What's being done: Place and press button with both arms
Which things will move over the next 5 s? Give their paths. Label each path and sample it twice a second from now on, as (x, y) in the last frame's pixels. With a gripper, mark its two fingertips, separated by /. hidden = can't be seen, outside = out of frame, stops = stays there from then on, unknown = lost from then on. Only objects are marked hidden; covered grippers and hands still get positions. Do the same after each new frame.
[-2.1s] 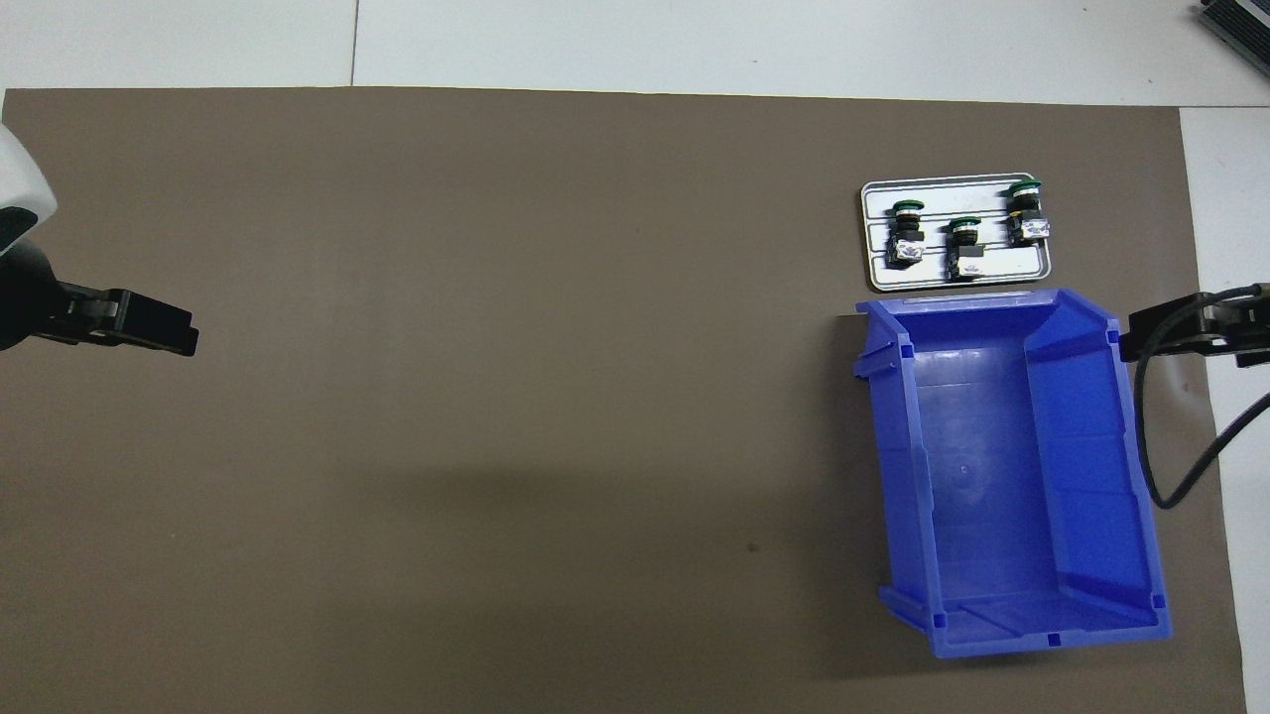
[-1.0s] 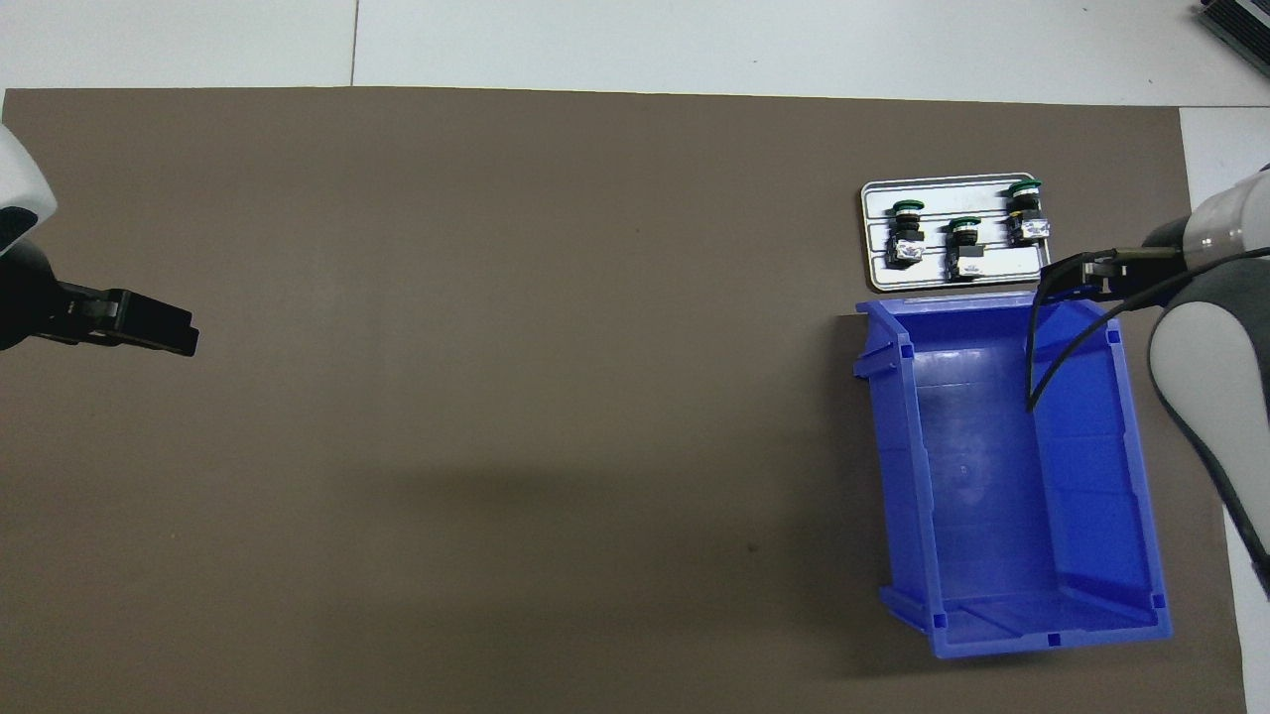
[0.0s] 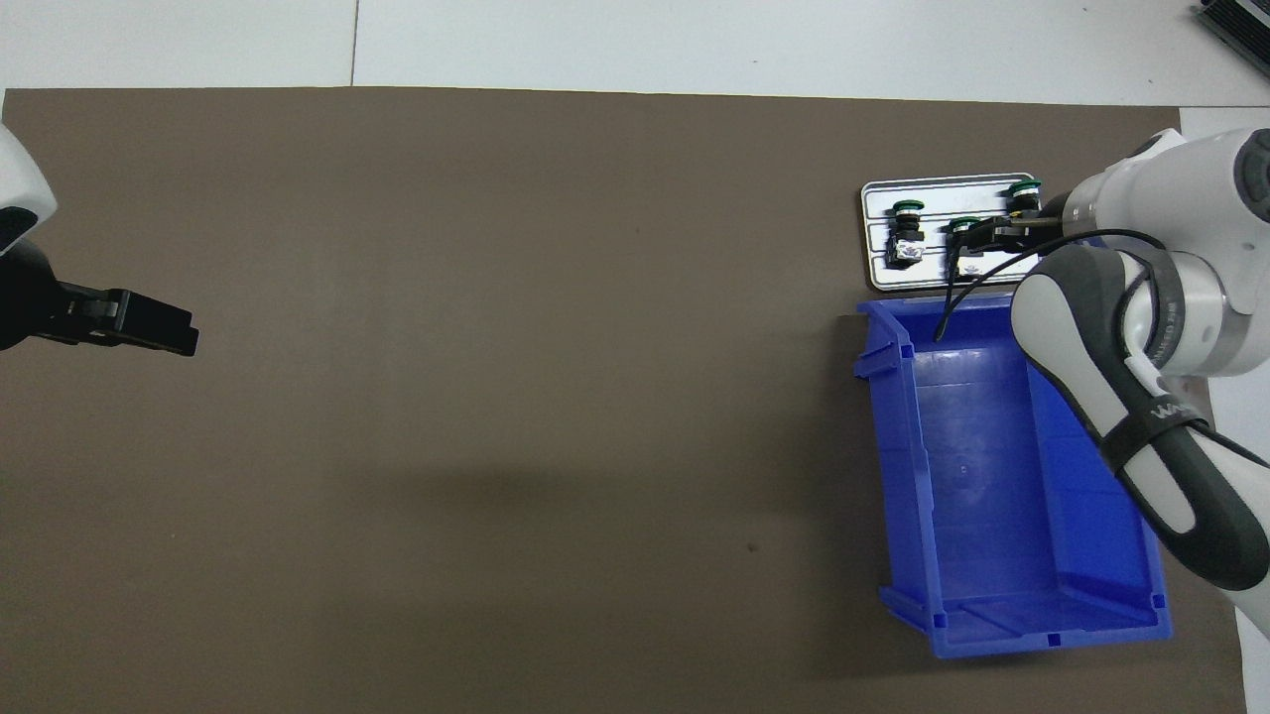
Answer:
green push button: (964, 248) (964, 248) (966, 245) (980, 206) (879, 193) hidden hidden hidden hidden (587, 345) (587, 345)
robot's left gripper: (183, 337)/(70, 327) (183, 337)/(70, 327) (183, 337)/(70, 327) (183, 337)/(70, 327) (183, 337)/(70, 327) (183, 337)/(70, 327) (183, 337)/(70, 327) (183, 337)/(70, 327) (183, 337)/(70, 327) (184, 337)/(71, 327) (210, 308)/(100, 285)
robot's right gripper: (1021, 242)/(962, 239) (992, 257)/(941, 253) (977, 257)/(949, 255) (1010, 219)/(978, 221) (901, 204)/(866, 204) (755, 258)/(724, 243) (621, 329)/(602, 302) (577, 348)/(568, 319) (599, 364)/(586, 302) (783, 312)/(740, 237) (1067, 323)/(972, 263)

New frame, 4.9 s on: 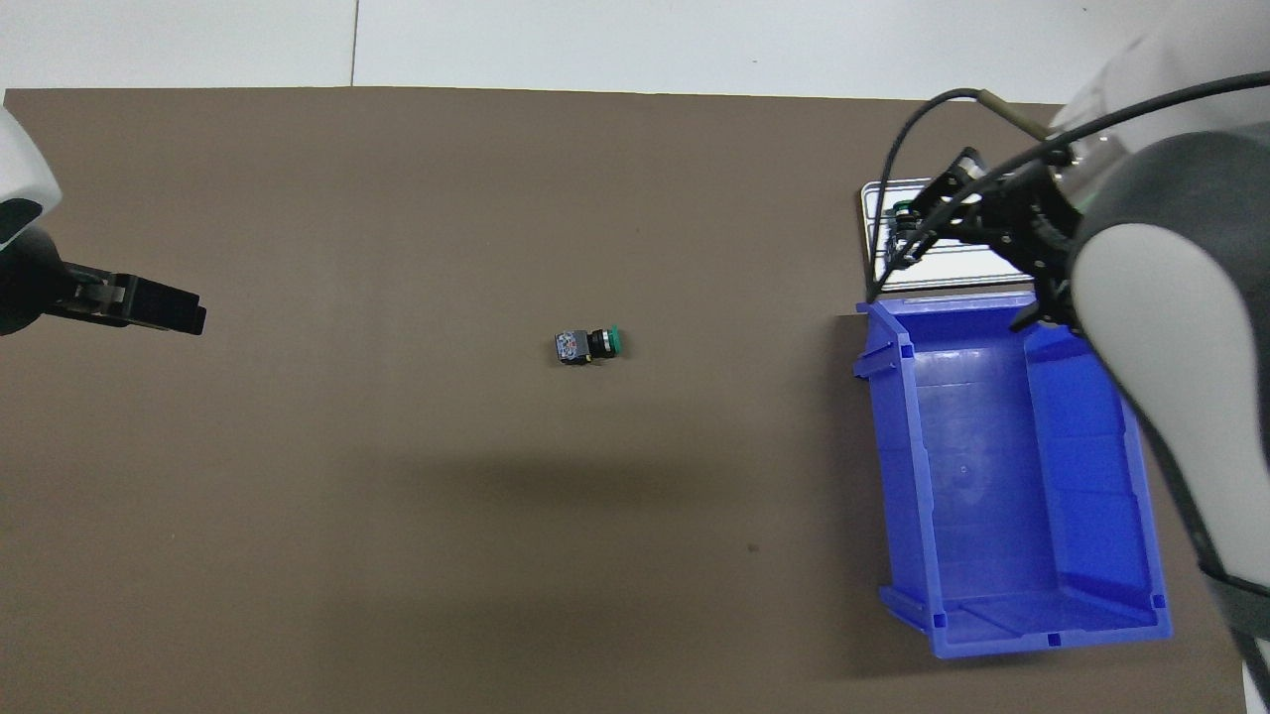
green push button: (587, 345) (587, 345) (587, 345) hidden hidden hidden hidden hidden hidden (441, 286) (396, 301)
robot's left gripper: (190, 317)/(77, 303) (321, 331)/(239, 271) (421, 357)/(381, 271) (548, 358)/(525, 282) (597, 362)/(575, 298) (601, 358)/(579, 298) (606, 361)/(586, 307) (604, 342)/(596, 320) (601, 316)/(591, 293) (492, 288)/(481, 263) (371, 311)/(361, 287)
robot's right gripper: (1004, 317)/(919, 251) (1144, 344)/(1042, 308) (1150, 307)/(1051, 292) (1130, 314)/(1031, 307) (1130, 324)/(1029, 318) (1129, 323)/(1028, 318) (1128, 325)/(1029, 317) (1209, 338)/(1109, 339) (1264, 370)/(1152, 360) (1240, 374)/(1128, 361) (1240, 374)/(1128, 361)

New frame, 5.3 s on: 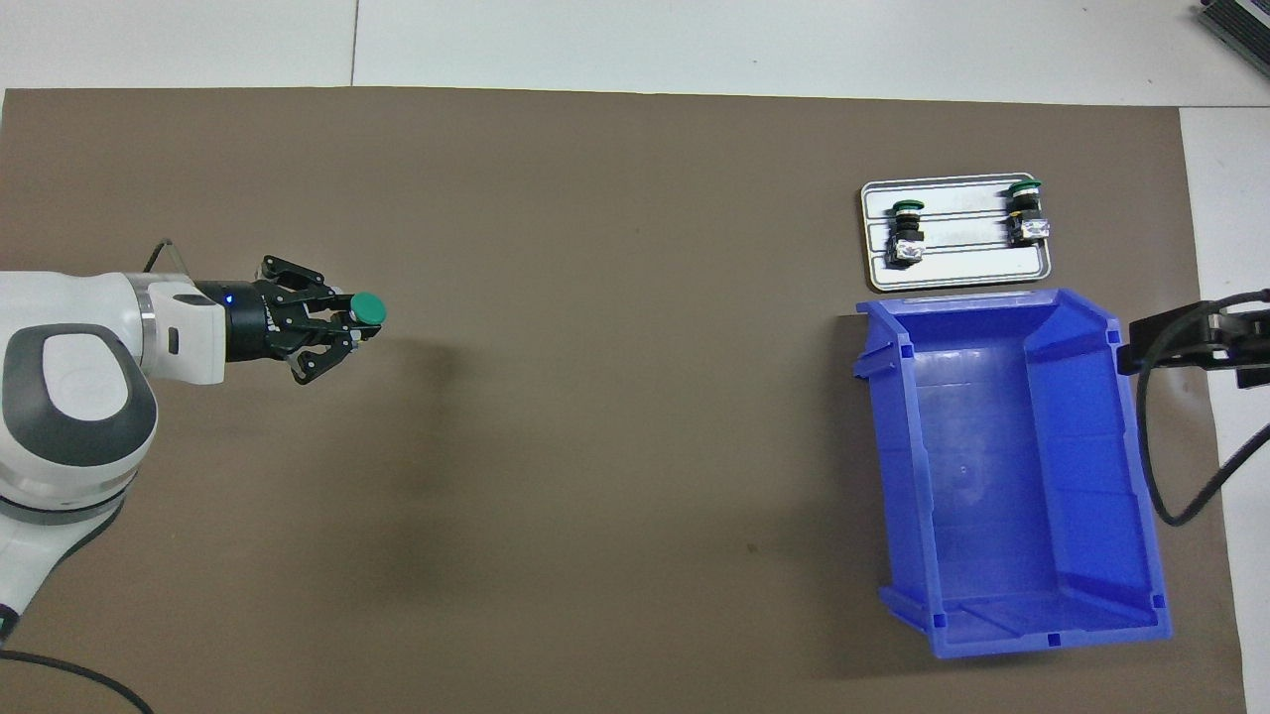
green push button: (363, 313) (388, 325) (421, 357) (437, 369) (451, 389) (465, 406) (468, 410) stops
robot's left gripper: (368, 321)/(358, 297) (393, 324)/(380, 301) (433, 362)/(420, 340) (450, 379)/(438, 357) (458, 388)/(441, 358) (457, 407)/(428, 355) (460, 412)/(435, 365) (456, 421)/(436, 377) (407, 435)/(390, 391) (310, 426)/(300, 385) (235, 393)/(212, 359)

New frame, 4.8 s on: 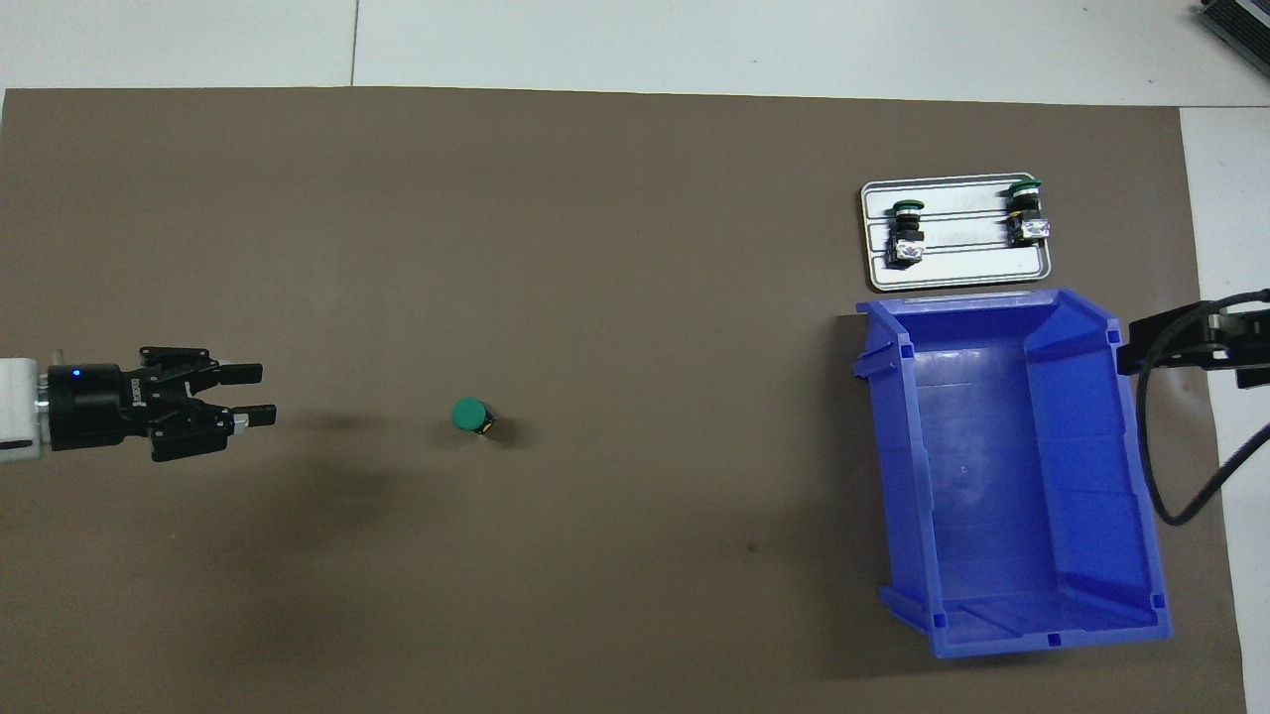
robot's left gripper: (251, 400)/(233, 363) (263, 375)/(226, 345) (355, 364)/(354, 364) (441, 381)/(441, 381) (464, 406)/(463, 406) (463, 406)/(463, 406) (457, 402)/(456, 401) (418, 379)/(366, 363) (324, 341)/(238, 329) (217, 295)/(109, 282) (130, 284)/(7, 274)

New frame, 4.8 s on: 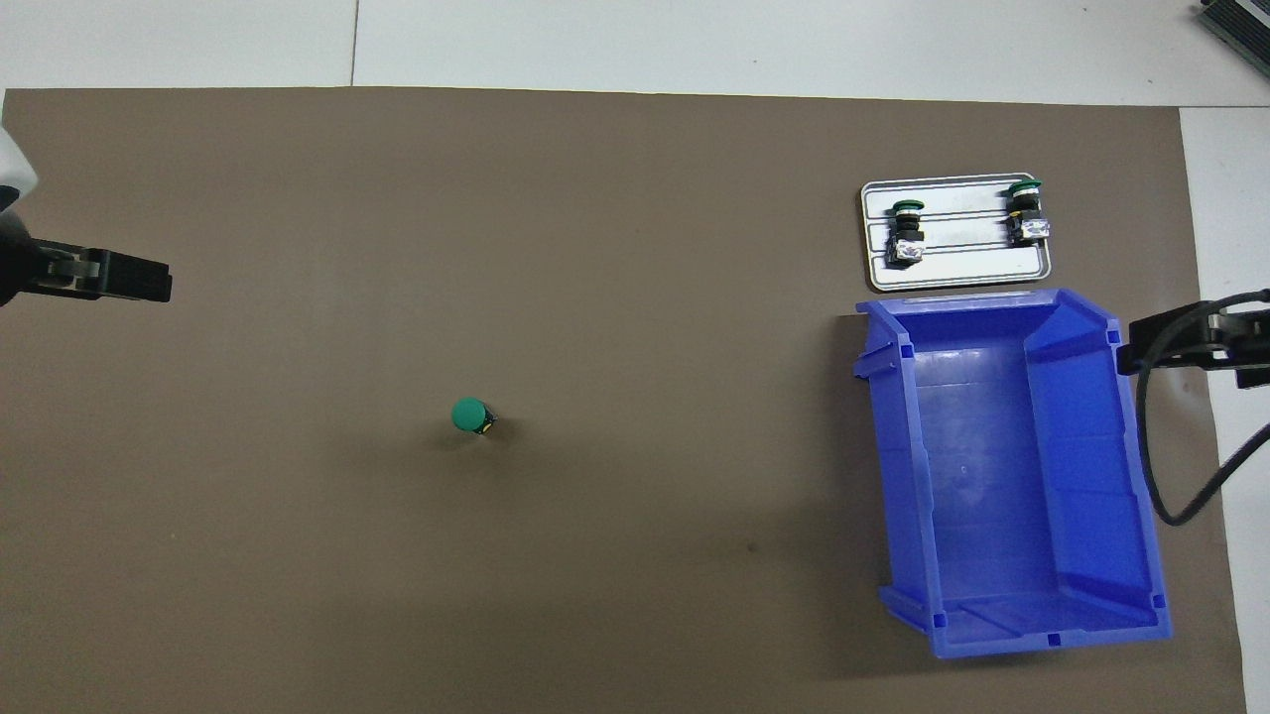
robot's left gripper: (154, 282)/(34, 271) (131, 281)/(8, 271) (132, 279)/(12, 273) (123, 280)/(3, 275) (123, 286)/(3, 280) (125, 333)/(7, 325) stops
robot's right gripper: (1240, 374)/(1128, 362) (1240, 374)/(1128, 362) (1239, 374)/(1128, 362) (1240, 378)/(1128, 365) (1209, 367)/(1095, 358) (1086, 366)/(977, 353) (826, 398)/(729, 390) (559, 423)/(482, 410) (496, 421)/(430, 404) (506, 408)/(446, 382) (511, 426)/(460, 399)

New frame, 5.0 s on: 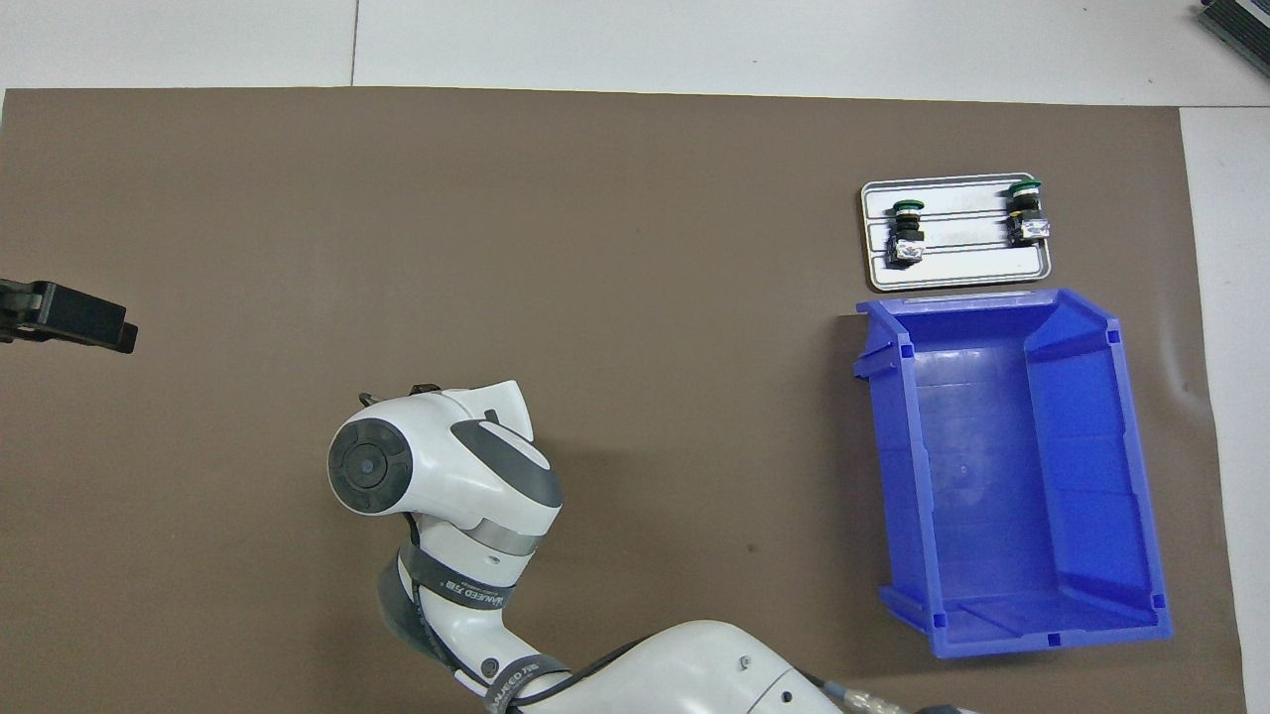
green push button: hidden hidden hidden hidden hidden hidden hidden hidden hidden (974, 383) (961, 406)
robot's right gripper: (513, 427)/(462, 400) (510, 425)/(461, 399) (503, 422)/(466, 401) (497, 413)/(469, 396) (568, 349)/(535, 331) (799, 287)/(755, 275) (1022, 343)/(975, 337) (1055, 372)/(1014, 371) (1011, 364)/(975, 363) (997, 357)/(952, 355) (1007, 350)/(950, 347)

